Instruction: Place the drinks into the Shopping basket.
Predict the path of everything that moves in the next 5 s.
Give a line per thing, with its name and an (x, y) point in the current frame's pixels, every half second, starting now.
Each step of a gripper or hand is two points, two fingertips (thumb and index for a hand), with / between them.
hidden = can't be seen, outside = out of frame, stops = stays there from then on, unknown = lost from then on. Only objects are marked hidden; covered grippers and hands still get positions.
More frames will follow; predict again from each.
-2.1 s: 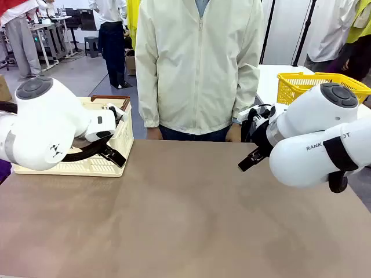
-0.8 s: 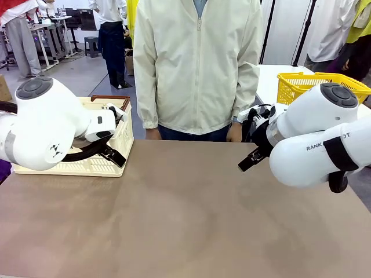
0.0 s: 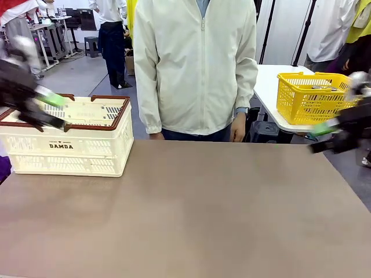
blue and white Pocari Sweat can: (314, 100) (314, 100) (314, 100) (309, 89) (326, 79) (197, 154) (166, 163) (135, 172) (104, 181) stops
hand on the left: (163, 145)/(159, 151) (165, 146)/(161, 152) (167, 147)/(162, 152) (166, 146)/(162, 152) (163, 144)/(158, 149) (151, 138)/(147, 141) (149, 138)/(145, 142) (146, 139)/(142, 143) (143, 140)/(139, 144) (140, 142)/(136, 147) (140, 143)/(135, 148)
hand on the right: (231, 140)/(236, 143) (268, 116)/(275, 118) (314, 87)/(325, 87) (304, 79)/(310, 86) (318, 72)/(334, 67) (195, 144)/(208, 148) (196, 139)/(204, 143) (196, 133)/(200, 138) (197, 128)/(196, 133) (212, 141)/(217, 146) (212, 142)/(217, 146)
robot's left gripper: (68, 111)/(70, 129) outside outside outside outside outside outside outside outside outside (67, 128)/(33, 137)
robot's right gripper: (305, 152)/(306, 135) outside outside outside stops

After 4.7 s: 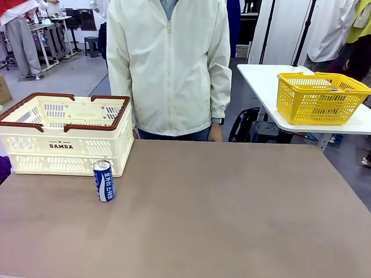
blue and white Pocari Sweat can: (104, 181) (104, 181) (104, 181) (104, 181) (104, 181) (104, 181) (104, 181) (104, 181) (103, 181) (93, 166) (79, 130)
green and white soda can: hidden hidden hidden hidden hidden hidden (330, 67) (315, 63) (292, 95) (285, 144) (289, 166)
hand on the left: (138, 142)/(134, 147) (141, 144)/(136, 149) (143, 146)/(139, 151) (151, 149)/(146, 154) (171, 151)/(166, 156) (165, 150)/(161, 155) (163, 148)/(158, 154) (163, 145)/(158, 151) (163, 142)/(158, 147) (162, 138)/(158, 143) (162, 137)/(158, 141)
hand on the right: (209, 142)/(214, 147) (214, 141)/(219, 145) (220, 141)/(224, 144) (238, 127)/(243, 128) (298, 79)/(309, 76) (320, 91)/(333, 89) (324, 73)/(333, 61) (310, 57)/(323, 49) (285, 95)/(302, 95) (277, 146)/(291, 153) (277, 165)/(293, 177)
robot's left gripper: (5, 113)/outside (83, 127)/(47, 126) (84, 130)/(47, 128) (105, 140)/(77, 138) (101, 151)/(71, 151) (106, 156)/(76, 156) (114, 171)/(86, 171) (117, 175)/(92, 175) (112, 176)/(95, 176) (103, 164)/(86, 164) (60, 97)/(41, 102)

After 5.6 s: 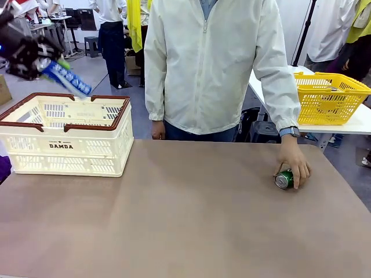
blue and white Pocari Sweat can: (66, 78) (75, 85) (77, 115) (85, 144) (89, 149) stops
hand on the left: (163, 137)/(160, 140) (163, 137)/(159, 140) (163, 137)/(159, 140) (163, 137)/(159, 140) (162, 138)/(158, 141) (156, 139)/(152, 143) (143, 141)/(139, 146) (138, 140)/(134, 145) (139, 142)/(135, 146) (143, 143)/(139, 148) (153, 143)/(149, 149)
hand on the right: (274, 175)/(296, 188) (274, 175)/(297, 189) (274, 176)/(299, 189) (274, 176)/(300, 190) (245, 143)/(255, 151) (221, 137)/(224, 142) (210, 141)/(216, 146) (208, 141)/(213, 146) (211, 140)/(216, 144) (214, 139)/(219, 142) (271, 113)/(279, 114)
robot's left gripper: (68, 70)/(55, 80) (81, 81)/(66, 86) (85, 111)/(69, 112) (88, 136)/(73, 137) (89, 134)/(72, 135) (85, 115)/(59, 119) (48, 89)/(23, 104) outside outside outside outside

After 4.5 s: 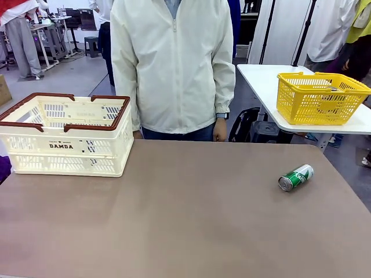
green and white soda can: (296, 178) (296, 178) (296, 178) (296, 178) (296, 178) (296, 178) (296, 178) (295, 177) (292, 174) stops
blue coffee can: (329, 101) (329, 101) (329, 101) (322, 85) (314, 68) (271, 60) (218, 80) (194, 81) (191, 83) stops
hand on the left: (143, 143)/(139, 148) (153, 143)/(149, 149) (164, 144)/(159, 149) (165, 143)/(160, 149) (166, 143)/(161, 149) (169, 140)/(165, 145) (185, 120)/(189, 128) (188, 79)/(203, 90) (186, 81)/(198, 92) stops
hand on the right: (214, 139)/(219, 142) (271, 113)/(279, 114) (328, 87)/(340, 86) (321, 74)/(332, 70) (314, 61)/(324, 54) (268, 53)/(282, 53) (214, 69)/(222, 75) (197, 75)/(199, 84) (217, 115)/(221, 120) (226, 140)/(230, 143) (222, 141)/(227, 145)
robot's right gripper: outside outside outside/(344, 152) (363, 158)/(338, 153) (321, 139)/(312, 150) (312, 147)/(321, 165) (314, 146)/(322, 164) (300, 155)/(311, 173) (284, 164)/(297, 181) (283, 167)/(296, 184) (283, 169)/(296, 185)

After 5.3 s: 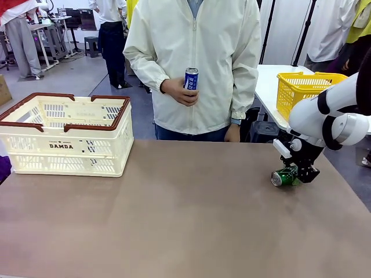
green and white soda can: (292, 175) (293, 176) (294, 177) (295, 178) (296, 179) (297, 180) (298, 182) (323, 184) (353, 180) (266, 168) (211, 181)
blue coffee can: (191, 84) (183, 101) (175, 119) (168, 136) (160, 153) (152, 171) (143, 183) (136, 186) stops
hand on the left: (186, 81)/(199, 92) (182, 99)/(189, 110) (178, 117)/(180, 128) (174, 136)/(171, 147) (170, 154)/(161, 165) (165, 173)/(152, 183) (159, 186)/(137, 196) (163, 165)/(146, 175) (160, 135)/(159, 141) (137, 139)/(133, 144) (137, 139)/(132, 145)
hand on the right: (225, 141)/(230, 145) (226, 140)/(231, 145) (226, 140)/(231, 144) (227, 140)/(232, 143) (228, 139)/(233, 142) (229, 139)/(233, 142) (229, 139)/(233, 141) (226, 139)/(230, 142) (216, 141)/(221, 145) (206, 140)/(212, 145) (205, 139)/(210, 145)
robot's right gripper: (284, 173)/(294, 184) (290, 173)/(296, 181) (324, 173)/(330, 181) (327, 181)/(333, 191) (300, 195)/(303, 202) (298, 195)/(301, 202) (294, 196)/(296, 202) (316, 200)/(317, 206) (347, 196)/(347, 201) (251, 182)/(244, 184) (199, 195)/(187, 194)

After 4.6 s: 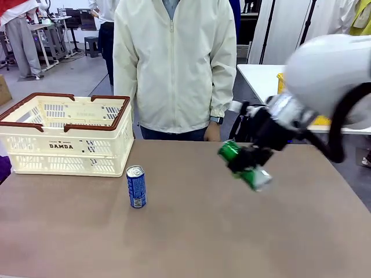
green and white soda can: (245, 166) (202, 185) (191, 196) (194, 205) (195, 209) stops
hand on the left: (134, 139)/(130, 144) (137, 139)/(133, 145) (138, 139)/(133, 144) (141, 140)/(136, 145) (158, 141)/(153, 147) (174, 141)/(169, 147) (175, 138)/(171, 142) (169, 140)/(164, 145) stops
hand on the right: (205, 140)/(210, 145) (205, 139)/(210, 144) outside outside outside outside outside outside outside (235, 144)/(239, 149) (235, 144)/(239, 149)
robot's right gripper: (235, 180)/(226, 181) (196, 198)/(184, 198) (192, 210)/(180, 211) (197, 216)/(185, 216) (198, 221)/(185, 220) (200, 217)/(180, 216) (205, 213)/(178, 214) (234, 196)/(206, 192) (325, 168)/(321, 140) (358, 179)/(369, 150) (364, 175)/outside

